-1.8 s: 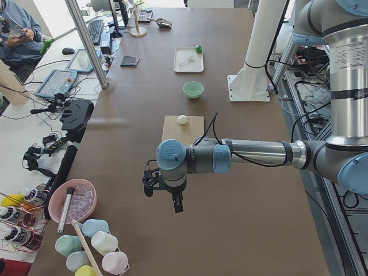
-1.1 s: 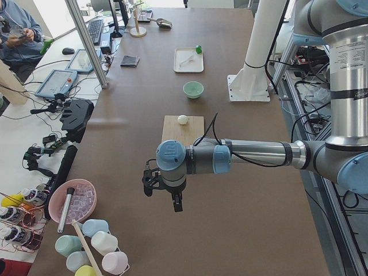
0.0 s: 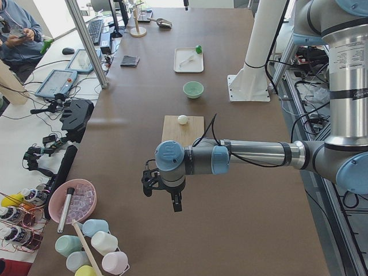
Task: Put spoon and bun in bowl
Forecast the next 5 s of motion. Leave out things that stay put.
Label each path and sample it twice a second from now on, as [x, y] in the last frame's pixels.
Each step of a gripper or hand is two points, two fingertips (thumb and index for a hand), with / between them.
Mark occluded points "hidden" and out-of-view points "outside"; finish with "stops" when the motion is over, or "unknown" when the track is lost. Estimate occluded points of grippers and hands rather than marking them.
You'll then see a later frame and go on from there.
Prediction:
left gripper: [178, 211]/[178, 201] [172, 205]/[174, 194] [172, 205]/[173, 195] [172, 206]/[172, 196] [171, 207]/[172, 196] [168, 205]/[170, 195] [168, 205]/[169, 195] [167, 204]/[168, 194] [166, 203]/[167, 193] [165, 202]/[167, 192] [164, 192]/[165, 182]
right gripper: [186, 10]/[186, 7] [185, 20]/[185, 17] [186, 32]/[184, 29] [188, 44]/[184, 41] [190, 55]/[184, 51] [191, 60]/[187, 56] [191, 61]/[186, 58] [190, 61]/[186, 59] [188, 60]/[185, 57] [186, 58]/[185, 56] [184, 58]/[184, 57]

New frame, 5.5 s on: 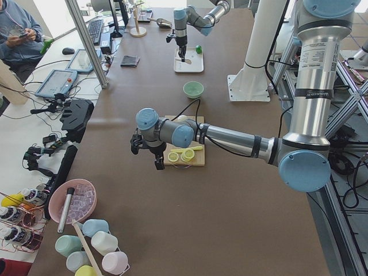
white spoon: [185, 61] [187, 69] [189, 77] [190, 82] [190, 85] [189, 86] hidden hidden hidden [189, 86] [189, 86]
white bun: [183, 120] [183, 120] [183, 120] [183, 120] [183, 120] [183, 117] [182, 109] [187, 102] [193, 94] [197, 91] [197, 91]
left gripper: [160, 170]/[160, 161] [164, 153]/[163, 146] [168, 137]/[166, 131] [174, 128]/[171, 122] [181, 125]/[178, 120] [186, 120]/[183, 115] [186, 111]/[183, 106] [191, 102]/[187, 97] [197, 93]/[193, 89] [193, 101]/[189, 96] [177, 126]/[174, 120]
right gripper: [183, 62]/[183, 60] [187, 70]/[186, 68] [190, 77]/[188, 76] [191, 79]/[187, 78] [190, 74]/[183, 76] [189, 69]/[180, 72] [190, 62]/[182, 65] [189, 57]/[182, 59] [188, 52]/[183, 54] [186, 46]/[182, 46] [182, 38]/[180, 36]
hand on the left: [20, 36]/[26, 39] [20, 36]/[26, 39] [20, 36]/[26, 39] [20, 36]/[27, 39] [20, 36]/[27, 39] [20, 36]/[27, 39] [20, 37]/[27, 39] [20, 38]/[27, 40] [20, 39]/[26, 40] [19, 40]/[25, 43] [18, 43]/[22, 46]
hand on the right: [25, 30]/[22, 37] [25, 30]/[22, 37] [25, 30]/[22, 37] [25, 30]/[22, 37] [25, 30]/[22, 37] [25, 30]/[22, 37] [25, 30]/[22, 37] [25, 30]/[22, 37] [25, 30]/[22, 37] [29, 33]/[27, 38] [35, 37]/[36, 40]

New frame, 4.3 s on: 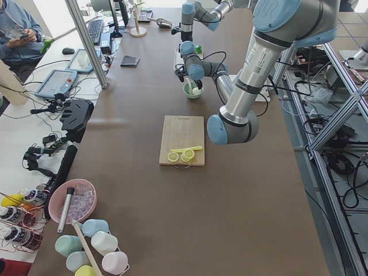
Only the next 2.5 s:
left gripper: [200, 89]/[196, 85] [185, 114]/[181, 109] [170, 139]/[166, 133] [158, 162]/[154, 155] [156, 179]/[152, 171] [154, 196]/[150, 187]
right gripper: [188, 49]/[183, 51] [184, 41]/[181, 41] [180, 34]/[179, 31] [177, 26]/[178, 22] [178, 21]/[178, 17] [179, 16]/[179, 12]
hand on the left: [20, 39]/[26, 41] [19, 41]/[24, 44] [18, 44]/[21, 48] [17, 46]/[20, 51] [18, 49]/[20, 53] [19, 51]/[21, 55]
hand on the right: [25, 30]/[22, 37] [32, 35]/[32, 39] [38, 39]/[41, 40] [43, 43]/[48, 42] stops

